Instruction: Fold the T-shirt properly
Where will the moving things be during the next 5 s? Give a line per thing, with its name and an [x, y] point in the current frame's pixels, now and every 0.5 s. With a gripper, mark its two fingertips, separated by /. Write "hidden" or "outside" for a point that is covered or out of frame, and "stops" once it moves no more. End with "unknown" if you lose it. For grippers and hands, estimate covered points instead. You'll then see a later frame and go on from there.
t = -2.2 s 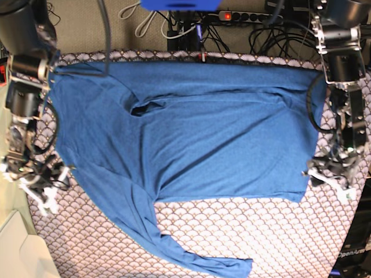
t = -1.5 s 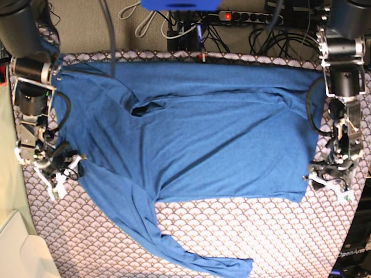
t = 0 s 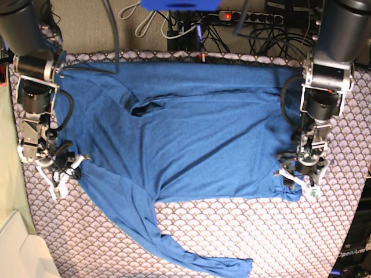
blue long-sleeved T-shirt: [181, 141] [180, 142] [180, 142] [178, 137] [176, 128] [174, 122] [172, 118] stops
robot's left gripper: [305, 183]/[288, 186] [295, 184]/[294, 185] [297, 198]/[296, 198] [310, 185]/[309, 185] [310, 175]/[308, 175] [320, 157]/[319, 157] [323, 138]/[322, 138] [323, 137]/[321, 137] [318, 123]/[316, 123] [323, 118]/[302, 120] [323, 117]/[300, 119]
robot's right gripper: [81, 172]/[81, 173] [82, 172]/[81, 173] [76, 175]/[75, 175] [73, 163]/[72, 163] [50, 149]/[50, 150] [56, 137]/[55, 137] [49, 126]/[48, 127] [47, 111]/[46, 111] [48, 111]/[47, 111] [59, 121]/[50, 126] [104, 183]/[94, 189]

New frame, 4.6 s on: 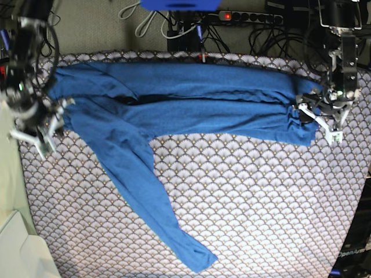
blue long-sleeved T-shirt: [172, 116] [172, 116] [172, 116] [172, 116] [172, 116] [172, 116] [176, 113] [182, 108] stops
robot's right gripper: [64, 134]/[52, 141] [116, 194]/[105, 200] [133, 196]/[122, 201] [130, 189]/[120, 192] [129, 185]/[118, 188] [124, 185]/[123, 186] [137, 181]/[136, 181] [198, 121]/[197, 121] [206, 103]/[205, 104] [212, 88]/[211, 89] [216, 75]/[204, 88]

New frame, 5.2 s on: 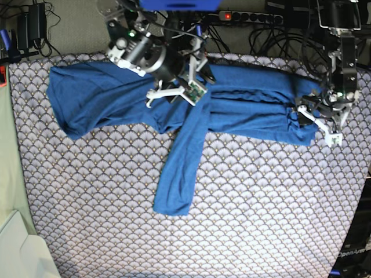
robot's left gripper: [323, 120]/[300, 122] [320, 169]/[293, 170] [271, 171]/[245, 170] [271, 175]/[245, 174] [272, 178]/[245, 178] [271, 178]/[245, 178] [225, 189]/[198, 186] [169, 196]/[144, 189] [173, 198]/[150, 190] [174, 189]/[150, 181] [170, 181]/[148, 171]
robot's right gripper: [212, 80]/[200, 94] [129, 114]/[114, 123] [119, 140]/[105, 147] [89, 126]/[75, 131] [88, 113]/[74, 119] [78, 96]/[64, 100] [79, 95]/[65, 100] [79, 95]/[65, 100] [79, 95]/[65, 100] [79, 96]/[65, 101] [87, 98]/[73, 103]

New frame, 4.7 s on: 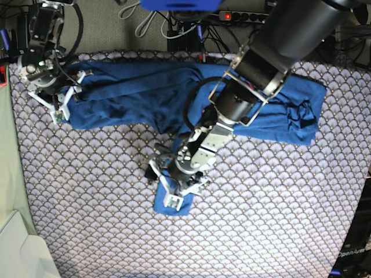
blue long-sleeved T-shirt: [187, 107] [188, 107] [188, 107] [190, 105] [193, 103] stops
robot's left gripper: [173, 190]/[150, 182] [165, 178]/[144, 167] [158, 174]/[158, 174] [179, 190]/[179, 190] [251, 189]/[251, 189] [299, 139]/[298, 139] [315, 117]/[314, 117] [324, 107]/[323, 107] [325, 99]/[319, 101] [337, 108]/[313, 115] [331, 113]/[310, 123]
robot's right gripper: [79, 96]/[66, 101] [88, 98]/[74, 103] stops

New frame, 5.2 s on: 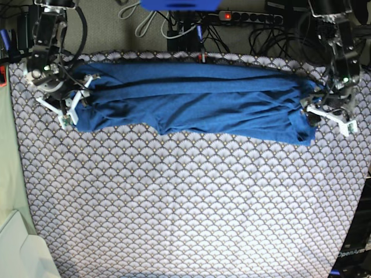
blue long-sleeved T-shirt: [192, 100] [192, 100] [192, 100] [192, 100] [191, 101] [184, 100] [175, 99] [165, 97] [162, 97] stops
robot's left gripper: [330, 117]/[308, 125] [320, 121]/[297, 127] [321, 117]/[299, 123] [307, 121]/[302, 122] [299, 122]/[296, 122] [279, 137]/[276, 137] [206, 127]/[202, 126] [184, 115]/[180, 113] [178, 121]/[174, 120] [174, 118]/[164, 116] [191, 118]/[190, 118]

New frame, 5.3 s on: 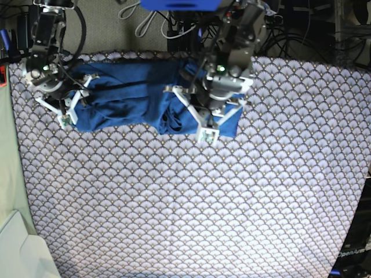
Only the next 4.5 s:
robot's left gripper: [196, 111]/[195, 111] [164, 96]/[163, 96] [198, 110]/[198, 110] [162, 77]/[162, 77] [179, 102]/[179, 102] [175, 112]/[175, 112] [162, 134]/[162, 134] [178, 119]/[177, 119] [167, 125]/[167, 125] [149, 125]/[149, 125]
robot's right gripper: [87, 100]/[74, 105] [88, 100]/[74, 105] [88, 98]/[74, 103] [88, 98]/[74, 103] [88, 98]/[74, 103] [87, 99]/[74, 104] [87, 99]/[74, 104] [88, 99]/[74, 104] [87, 99]/[74, 104] [80, 103]/[64, 109]

